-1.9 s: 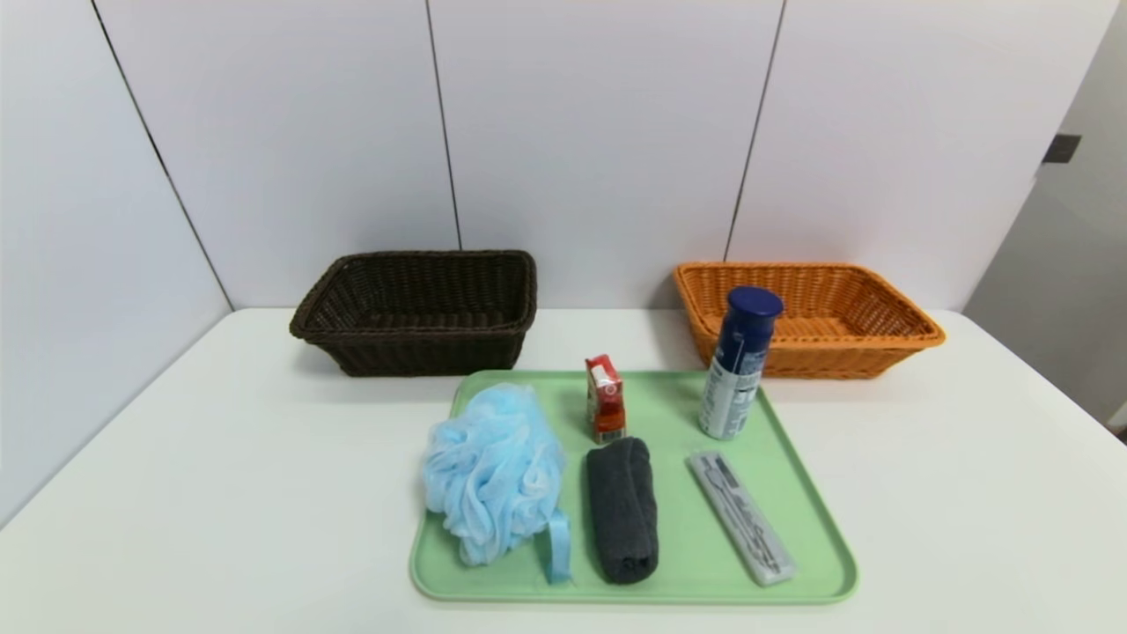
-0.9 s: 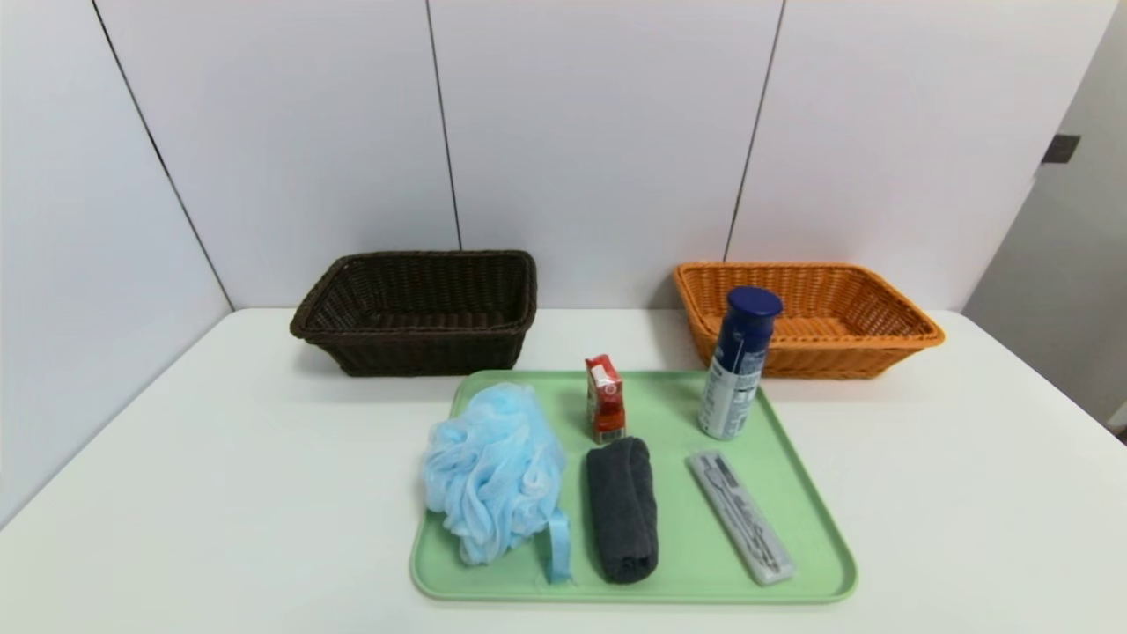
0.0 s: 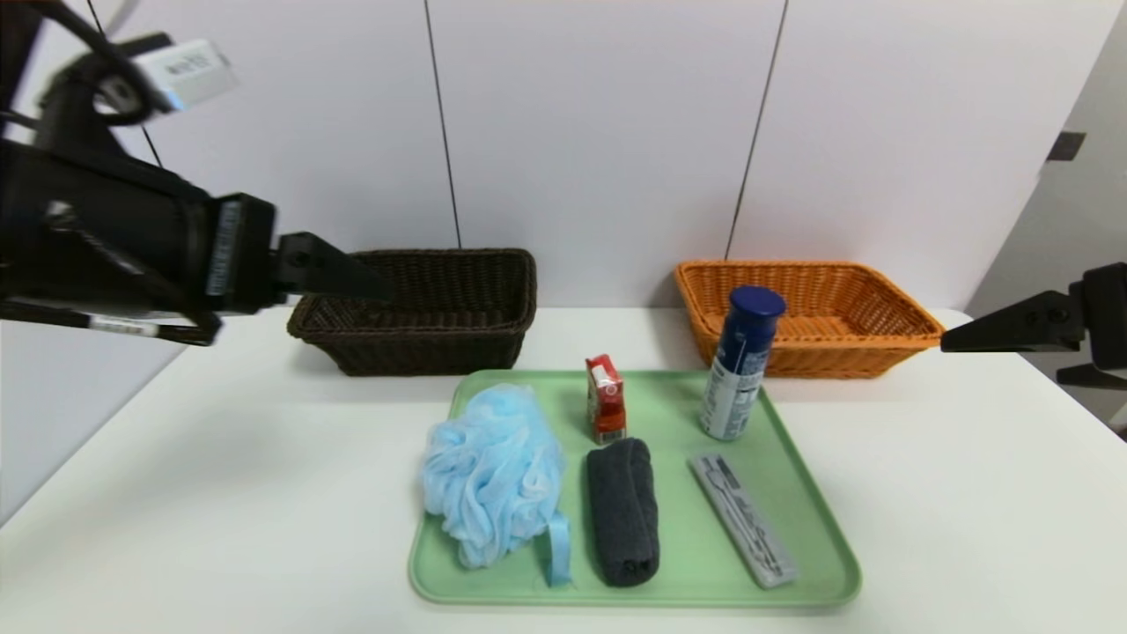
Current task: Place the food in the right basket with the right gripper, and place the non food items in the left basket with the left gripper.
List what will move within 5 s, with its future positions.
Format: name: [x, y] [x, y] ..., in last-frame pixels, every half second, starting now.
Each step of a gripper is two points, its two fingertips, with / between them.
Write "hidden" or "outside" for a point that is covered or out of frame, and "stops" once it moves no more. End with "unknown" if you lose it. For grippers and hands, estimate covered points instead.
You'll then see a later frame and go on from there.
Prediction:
light blue bath pouf: [495, 474] [495, 474] [499, 481] [503, 489] [506, 491] [507, 471] [449, 253] [412, 212] [389, 252] [374, 280] [376, 286]
robot's left gripper: [273, 294]/[377, 287] [434, 372]/[535, 392] [456, 430]/[552, 461] [474, 461]/[564, 496] [495, 478]/[544, 496] [500, 468]/[543, 481] [453, 264]/[498, 260] [345, 171]/[381, 159] [355, 252]/[386, 246] [359, 277]/[399, 270] [346, 267]/[405, 257]
robot's right gripper: [963, 348]/[1080, 378] [917, 365]/[1034, 394] [910, 380]/[1027, 409] [910, 380]/[1027, 408] [914, 378]/[1031, 407] [915, 375]/[1033, 407] [911, 380]/[1029, 413] stops

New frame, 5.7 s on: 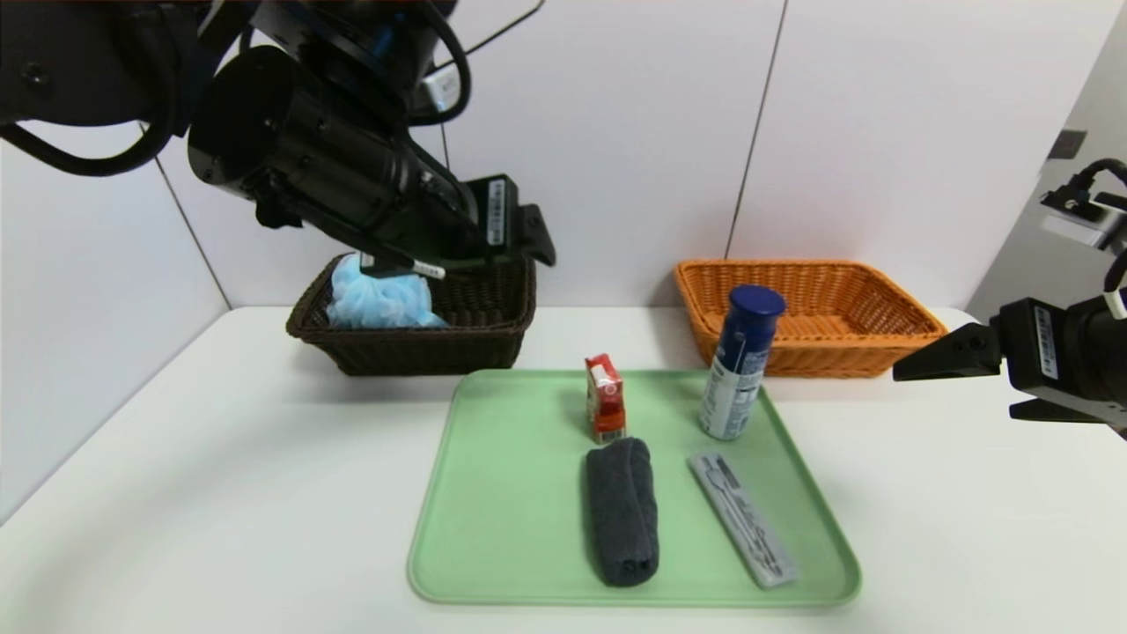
rolled dark gray towel: [622, 511] [622, 511] [622, 511] [622, 511] [622, 511] [622, 510] [622, 507] [597, 461] [523, 329] [454, 209] [454, 247]
robot's left gripper: [445, 266]/[543, 252] [523, 443]/[653, 469] [579, 476]/[700, 511] [588, 488]/[696, 522] [575, 487]/[673, 511] [585, 490]/[666, 509] [618, 496]/[631, 500] [636, 508]/[651, 512] [662, 370]/[682, 371] [461, 194]/[473, 191] [454, 244]/[463, 242]
robot's right gripper: [910, 380]/[1027, 414] [912, 383]/[1030, 421] [912, 375]/[1029, 418] [930, 382]/[1048, 425] [942, 402]/[1061, 444] [943, 404]/[1062, 445] [947, 403]/[1065, 444] [949, 411]/[1068, 452] [939, 403]/[1055, 445] [929, 390]/[1042, 431] [919, 387]/[1030, 426]

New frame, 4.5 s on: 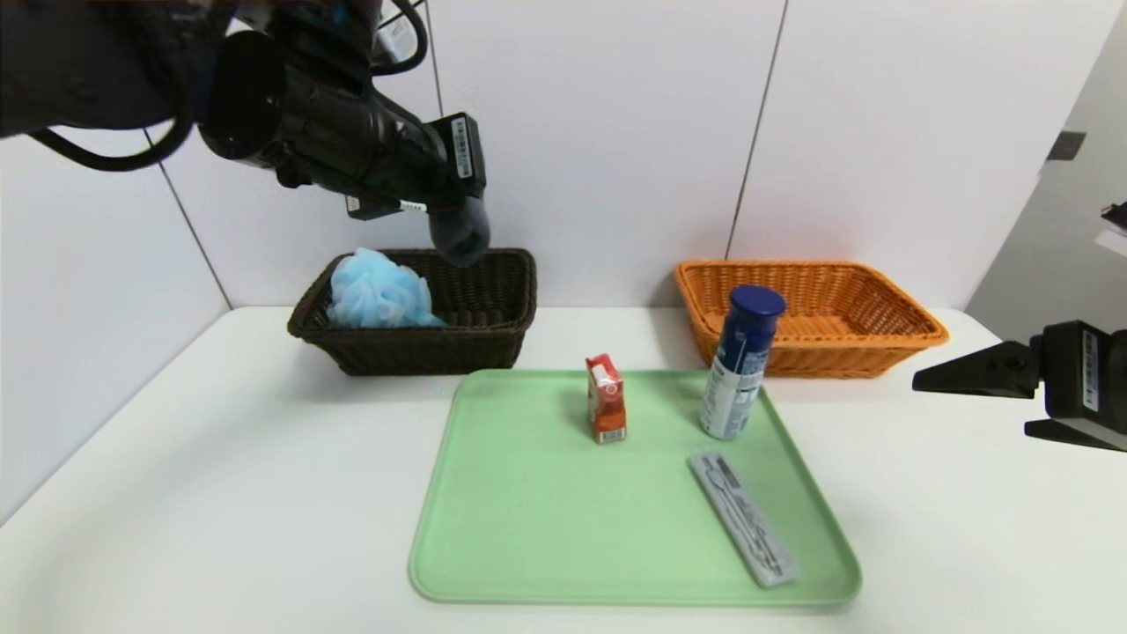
rolled dark gray towel: [454, 206] [454, 244] [454, 285] [459, 293] stops
robot's left gripper: [465, 195]/[478, 191] [453, 241]/[463, 239] [450, 279]/[458, 277] [441, 289]/[473, 282] [426, 268]/[479, 259] [397, 228]/[475, 203] [344, 306]/[444, 280] [269, 420]/[381, 417] [190, 484]/[307, 488] [163, 516]/[276, 527] [152, 528]/[265, 540]
robot's right gripper: [931, 392]/[1044, 433] [919, 387]/[1030, 426] [922, 385]/[1032, 426] [922, 385]/[1032, 425] [918, 386]/[1028, 426] [940, 415]/[1049, 426] [937, 388]/[1048, 381] [893, 447]/[985, 419] [847, 567]/[910, 482] [810, 471]/[887, 435] [756, 412]/[839, 397]

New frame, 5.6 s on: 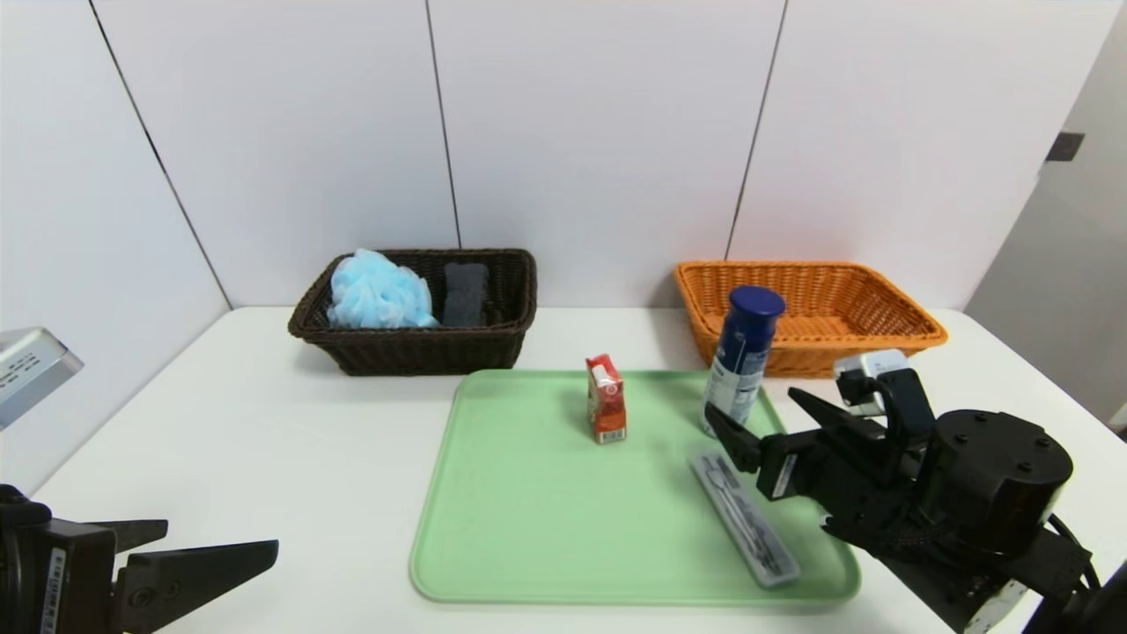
blue and white bottle: [740, 363] [740, 363] [740, 363] [740, 363] [741, 360] [744, 321] [747, 270] [752, 221] [776, 213] [791, 211] [768, 236]
robot's left gripper: [149, 536]/[262, 550] [153, 537]/[265, 551] [162, 536]/[274, 550] [165, 535]/[276, 549] [180, 535]/[289, 550] [182, 537]/[292, 553] stops
robot's right gripper: [718, 413]/[799, 398] [705, 397]/[785, 387] [699, 381]/[776, 373] [692, 366]/[768, 361] [700, 364]/[750, 360] [703, 365]/[737, 362] [693, 344]/[730, 340] [702, 229]/[741, 227] [764, 183]/[799, 185] [762, 222]/[793, 225] [743, 248]/[772, 249]

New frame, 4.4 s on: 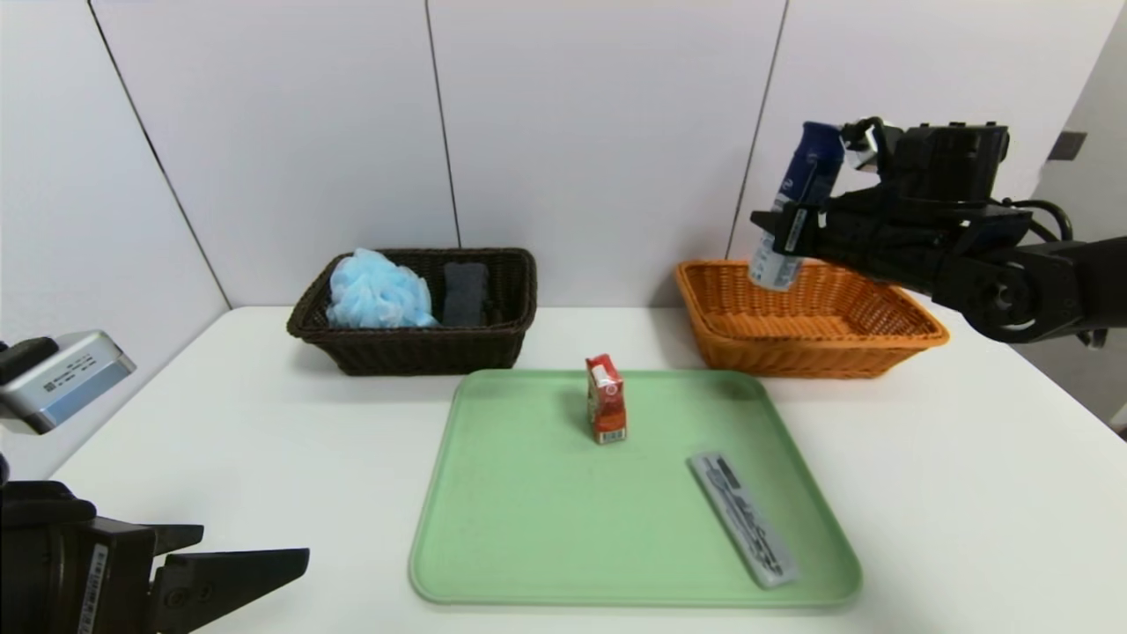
blue and white bottle: [796, 206] [772, 231] [757, 250] [748, 260] [748, 272] [748, 273] [748, 273] [748, 273] hidden hidden hidden
robot's left gripper: [187, 541]/[295, 558] [190, 540]/[298, 558] [192, 541]/[300, 558] [197, 541]/[305, 558] [198, 542]/[306, 559] [209, 532]/[316, 547] [215, 528]/[322, 542] [208, 508]/[321, 515] [228, 472]/[342, 473] [240, 473]/[354, 475] [248, 476]/[361, 478]
robot's right gripper: [765, 215]/[797, 218] [746, 242]/[776, 244] [734, 257]/[763, 257] [725, 261]/[753, 261] [715, 270]/[757, 269] [729, 230]/[788, 228] [781, 161]/[862, 162] [695, 217]/[784, 221] [613, 327]/[705, 317] [576, 374]/[661, 357] [566, 390]/[646, 374]

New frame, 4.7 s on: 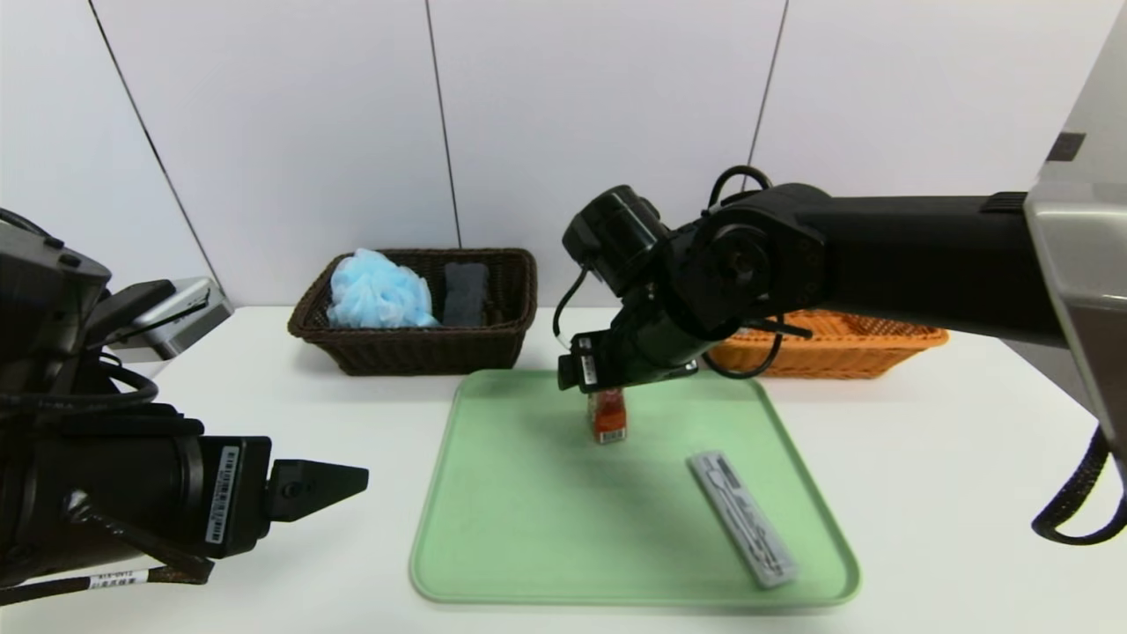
small red drink carton: [606, 398] [606, 398] [606, 398] [604, 399] [604, 381] [691, 263] [896, 161] [923, 214] [870, 280] [831, 308] [827, 309]
robot's right gripper: [570, 384]/[652, 368] [565, 397]/[642, 381] [561, 396]/[637, 381] [580, 391]/[619, 384] [591, 383]/[607, 380] [636, 260]/[654, 262] [901, 110]/[919, 117] [924, 193]/[941, 200] [856, 268]/[871, 273] [824, 297]/[838, 301] [807, 290]/[853, 302]

